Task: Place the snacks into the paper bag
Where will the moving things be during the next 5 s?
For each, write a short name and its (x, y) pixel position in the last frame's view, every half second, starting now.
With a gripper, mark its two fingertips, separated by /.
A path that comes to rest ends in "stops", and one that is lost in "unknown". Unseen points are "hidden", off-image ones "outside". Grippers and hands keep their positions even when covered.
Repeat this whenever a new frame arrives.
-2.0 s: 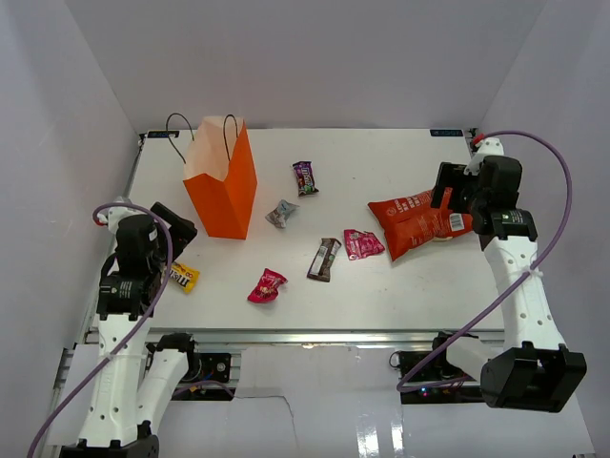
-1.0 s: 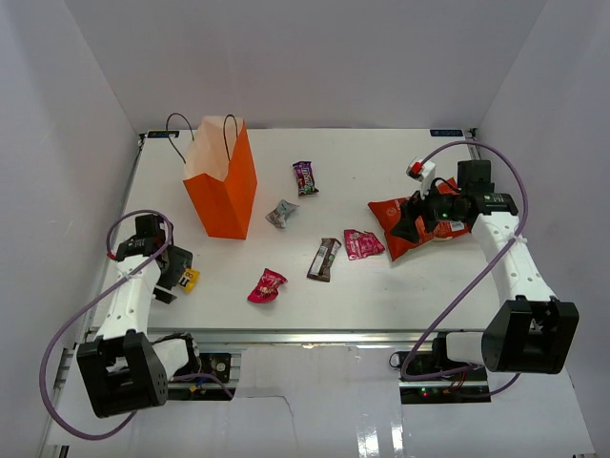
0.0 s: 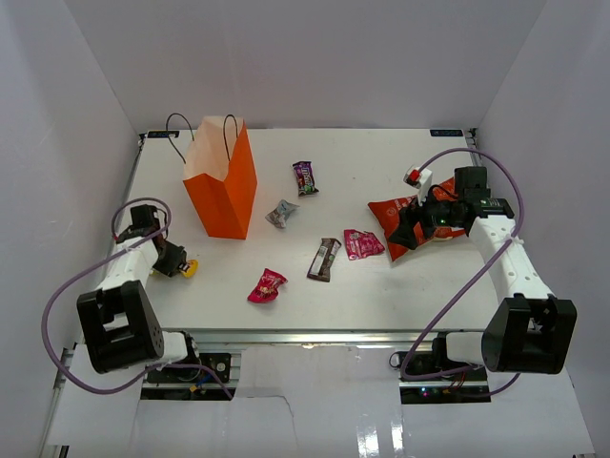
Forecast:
yellow M&M's packet: (175, 267) (163, 239) (147, 149) (203, 132) (210, 141) hidden hidden hidden hidden hidden hidden
robot's left gripper: (177, 270)/(182, 263) (167, 242)/(168, 240) (157, 153)/(158, 152) (210, 142)/(212, 142) (204, 148)/(215, 148) (204, 148)/(228, 148) (214, 224)/(235, 222) (228, 266)/(246, 256) (242, 270)/(255, 259) (271, 276)/(285, 265) (320, 252)/(337, 245)
robot's right gripper: (388, 238)/(403, 219) (389, 237)/(404, 218) (389, 234)/(404, 215) (389, 234)/(404, 214) (389, 233)/(404, 214) (380, 237)/(396, 222) (376, 235)/(382, 210) (364, 246)/(367, 223) (363, 253)/(369, 230) (361, 245)/(364, 238) (352, 241)/(353, 237)

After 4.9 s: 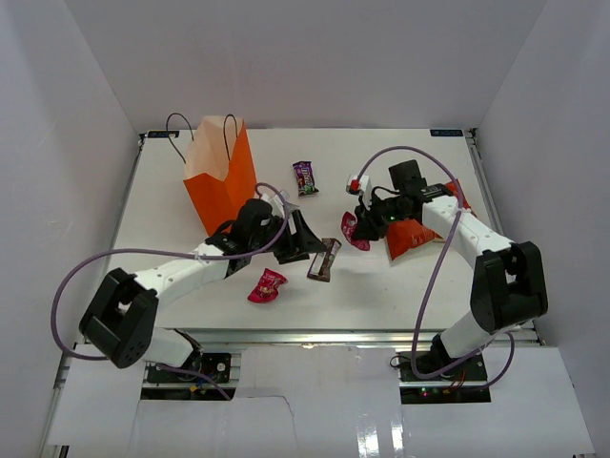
flat pink snack packet: (356, 232) (356, 241) (356, 246) (341, 244) (302, 195) (221, 116) (204, 114) hidden hidden hidden hidden
robot's left gripper: (309, 256)/(326, 249) (332, 250)/(348, 245) (346, 249)/(350, 247) (341, 251)/(342, 250) (299, 208)/(301, 208) (202, 98)/(205, 98) (200, 121)/(202, 120) (197, 135)/(216, 131) (197, 164)/(221, 162) (216, 230)/(233, 224) (223, 247)/(237, 238)
robot's right gripper: (352, 237)/(353, 233) (352, 248)/(353, 244) (352, 252)/(353, 248) (350, 261)/(355, 241) (356, 242)/(363, 217) (357, 247)/(364, 223) (359, 247)/(367, 224) (358, 248)/(366, 226) (333, 204)/(350, 191) (307, 180)/(329, 173) (299, 180)/(320, 175)

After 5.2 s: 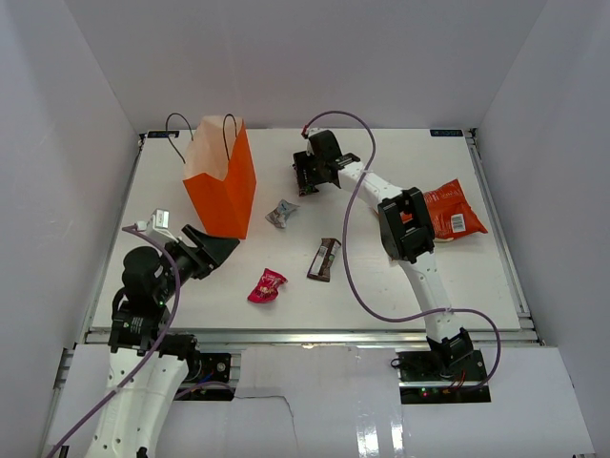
purple M&M's packet: (305, 178) (310, 182) (331, 209) (335, 242) (333, 246) (322, 241) (271, 202) (206, 135) (218, 161) hidden hidden
robot's left gripper: (224, 247)/(237, 239) (237, 255)/(248, 243) (284, 264)/(298, 254) (313, 243)/(329, 236) (326, 241)/(337, 235) (326, 236)/(329, 235) (271, 193)/(276, 192) (185, 100)/(191, 99) (194, 119)/(218, 119) (187, 134)/(219, 131) (216, 253)/(236, 245)
robot's right gripper: (300, 182)/(319, 177) (312, 188)/(315, 187) (334, 214)/(335, 213) (338, 254)/(339, 252) (332, 252)/(333, 251) (330, 255)/(333, 244) (348, 239)/(352, 220) (351, 246)/(355, 228) (354, 256)/(359, 238) (355, 290)/(342, 261) (334, 266)/(313, 248)

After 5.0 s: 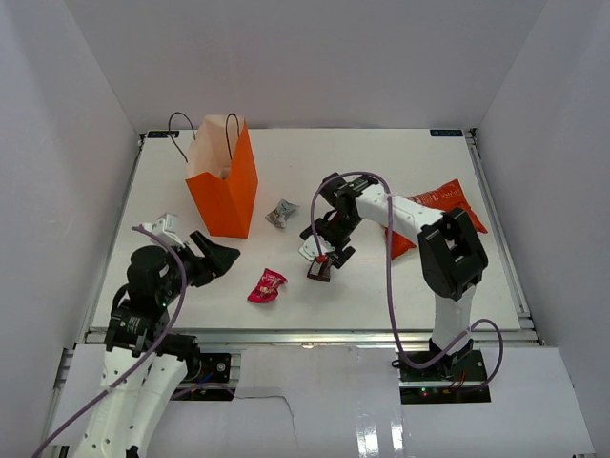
brown snack bar: (324, 260) (324, 260) (324, 261) (320, 252) (316, 239) (313, 234) (311, 231) (292, 227) (223, 140) (197, 115) hidden
robot's left gripper: (219, 258)/(238, 249) (237, 271)/(251, 259) (255, 265)/(265, 254) (285, 248)/(298, 234) (300, 235)/(314, 217) (301, 227)/(313, 211) (307, 221)/(310, 217) (289, 218)/(293, 215) (213, 119)/(219, 117) (189, 87)/(195, 85) (201, 114)/(227, 111)
robot's right gripper: (332, 264)/(311, 246) (334, 265)/(319, 253) (330, 265)/(327, 261) (320, 252)/(321, 250) (312, 239)/(314, 238) (312, 235)/(313, 233) (308, 231)/(310, 229) (321, 221)/(328, 209) (344, 231)/(352, 217) (348, 229)/(356, 213) (363, 226)/(372, 209)

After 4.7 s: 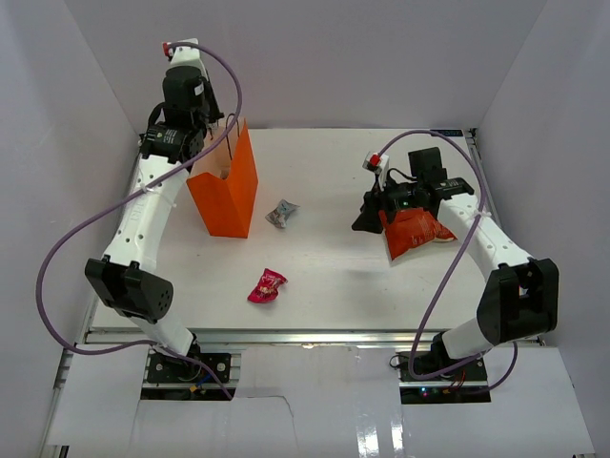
large red chip bag: (426, 219) (426, 219) (426, 219) (426, 219) (425, 220) (418, 226) (401, 239) (390, 247) (387, 248) (374, 245) (339, 225)
robot's left gripper: (202, 100)/(210, 99) (203, 113)/(233, 109) (243, 191)/(263, 186) (298, 240)/(316, 234) (313, 256)/(332, 249) (323, 253)/(343, 242) (340, 243)/(360, 230) (348, 240)/(368, 225) (352, 240)/(364, 230) (350, 234)/(354, 232) (321, 212)/(327, 212)
robot's right gripper: (352, 226)/(360, 210) (371, 226)/(380, 202) (430, 245)/(424, 213) (425, 239)/(420, 215) (419, 232)/(418, 224) (409, 231)/(409, 230) (395, 233)/(395, 233) (381, 237)/(381, 236) (376, 238)/(376, 237) (373, 249)/(375, 234) (373, 230)/(379, 203)

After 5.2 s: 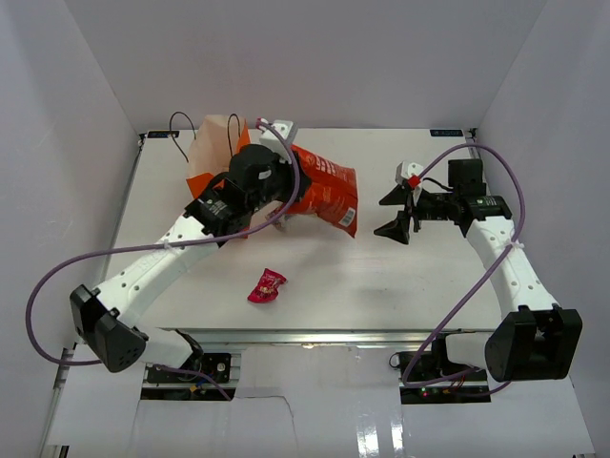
large red chip bag: (317, 189) (244, 97) (186, 35) (200, 79) (206, 112) (208, 129) (209, 139) (210, 151) (211, 156) stops
robot's left gripper: (303, 178)/(310, 179) (234, 91)/(244, 92) (179, 38)/(191, 38) (192, 70)/(201, 72) (208, 110)/(216, 113) (202, 121)/(210, 124) (186, 110)/(226, 118) (178, 152)/(218, 151) (224, 254)/(246, 245) (238, 276)/(258, 262) (244, 278)/(262, 264)
robot's right gripper: (373, 230)/(379, 203) (373, 241)/(378, 214) (373, 248)/(377, 223) (373, 251)/(378, 225) (373, 251)/(378, 226) (373, 251)/(377, 226) (371, 252)/(376, 229) (337, 233)/(345, 217) (280, 217)/(300, 216) (277, 212)/(291, 214) (289, 213)/(290, 213)

